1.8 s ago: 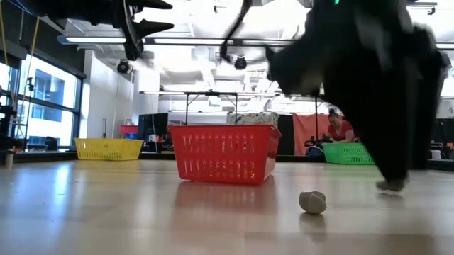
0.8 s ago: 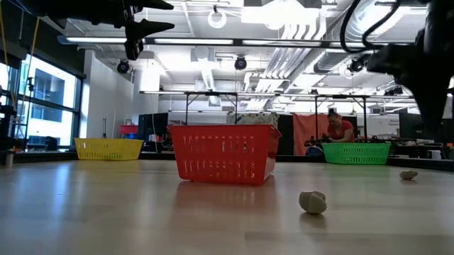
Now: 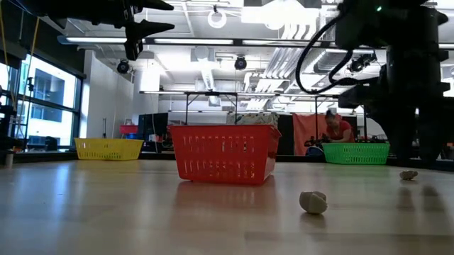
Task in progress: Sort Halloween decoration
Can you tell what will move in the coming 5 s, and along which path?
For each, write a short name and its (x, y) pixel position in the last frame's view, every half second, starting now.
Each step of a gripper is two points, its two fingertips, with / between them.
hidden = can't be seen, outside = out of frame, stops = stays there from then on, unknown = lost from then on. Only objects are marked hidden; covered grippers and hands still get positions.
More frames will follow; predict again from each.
small beige toy skull: (409, 175) (409, 175) (409, 175) (409, 175) (406, 175) (402, 174) (399, 174) hidden hidden hidden hidden
robot's left gripper: (175, 26)/(174, 11) (175, 26)/(174, 11) (175, 26)/(174, 11) (174, 27)/(174, 12) (174, 27)/(174, 12) (174, 27)/(174, 12) (174, 27)/(174, 12) (174, 27)/(174, 11) (178, 29)/(180, 15) (203, 3)/outside (215, 15)/(216, 5)
robot's right gripper: (406, 166)/(428, 169) (405, 166)/(425, 166) (403, 182)/(421, 181) (406, 187)/(423, 186) (411, 187)/(418, 187) (414, 187)/(416, 187) (399, 166)/(400, 166) (326, 90)/(326, 90) outside/(269, 0) outside (239, 10)/(239, 11)

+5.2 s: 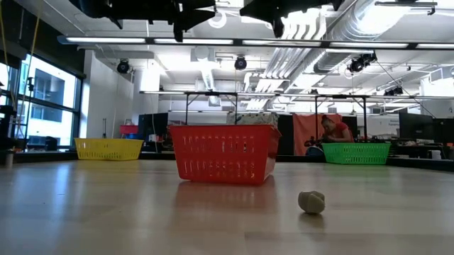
robot's left gripper: (215, 14)/(216, 4) (212, 19)/(213, 10) (209, 24)/(211, 15) (209, 24)/(211, 14) (210, 23)/(211, 12) (210, 23)/(211, 13) (210, 24)/(211, 14) (210, 27)/(211, 17) stops
robot's right gripper: (240, 13)/(240, 14) (245, 3)/(245, 3) (256, 49)/(258, 53) (265, 126)/(276, 129) (263, 152)/(275, 153) (266, 162)/(278, 162) (267, 165)/(277, 164) (271, 165)/(273, 165) (271, 165)/(273, 164) (259, 145)/(261, 145) (247, 94)/(248, 95)

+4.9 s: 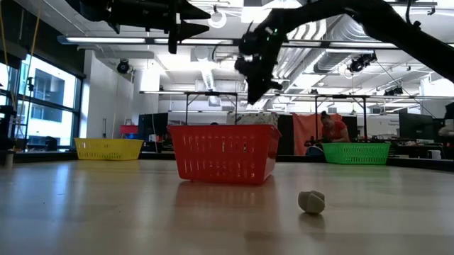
robot's right gripper: (250, 106)/(252, 106) (245, 34)/(246, 36) outside (257, 10)/(258, 12) (327, 98)/(329, 98) (345, 140)/(348, 140) (349, 156)/(352, 156) (348, 157)/(350, 157) (346, 157)/(352, 157) (327, 137)/(337, 137) (275, 44)/(279, 52)

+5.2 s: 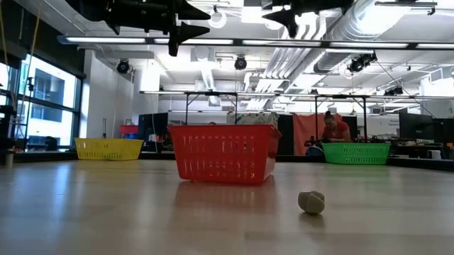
robot's left gripper: (210, 30)/(211, 19) (210, 30)/(211, 19) (211, 21)/(210, 8) outside outside outside outside outside outside outside outside
robot's right gripper: (261, 8)/(262, 18) outside/(248, 6) outside outside outside (298, 136)/(324, 149) (310, 188)/(343, 188) (299, 223)/(333, 218) (289, 223)/(323, 217) (300, 221)/(314, 218) (303, 219)/(311, 217)

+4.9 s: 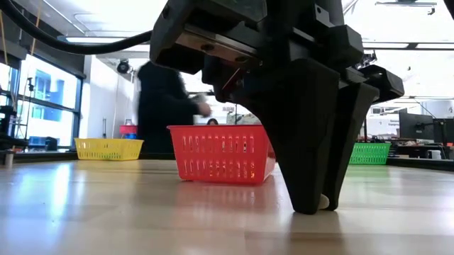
robot's left gripper: outside outside outside outside outside outside outside outside (197, 3)/outside outside outside
robot's right gripper: (302, 219)/(310, 218) (311, 208)/(317, 207) (297, 116)/(299, 117) outside outside outside outside (314, 48)/(314, 49) (335, 122)/(337, 122) (352, 155)/(354, 154) (351, 157)/(356, 157)

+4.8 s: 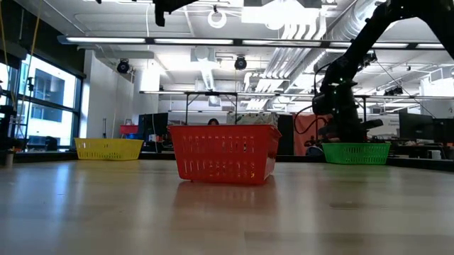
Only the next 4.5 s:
robot's left gripper: outside outside outside outside (212, 15)/(214, 5) (218, 102)/(220, 100) (221, 150)/(221, 151) (226, 155)/(224, 157) (225, 160)/(224, 161) (224, 161)/(223, 161)
robot's right gripper: (355, 157)/(357, 157) (347, 155)/(356, 154) (295, 58)/(300, 66) outside outside outside outside/(242, 13) outside/(240, 9) outside/(239, 6) outside/(239, 6)

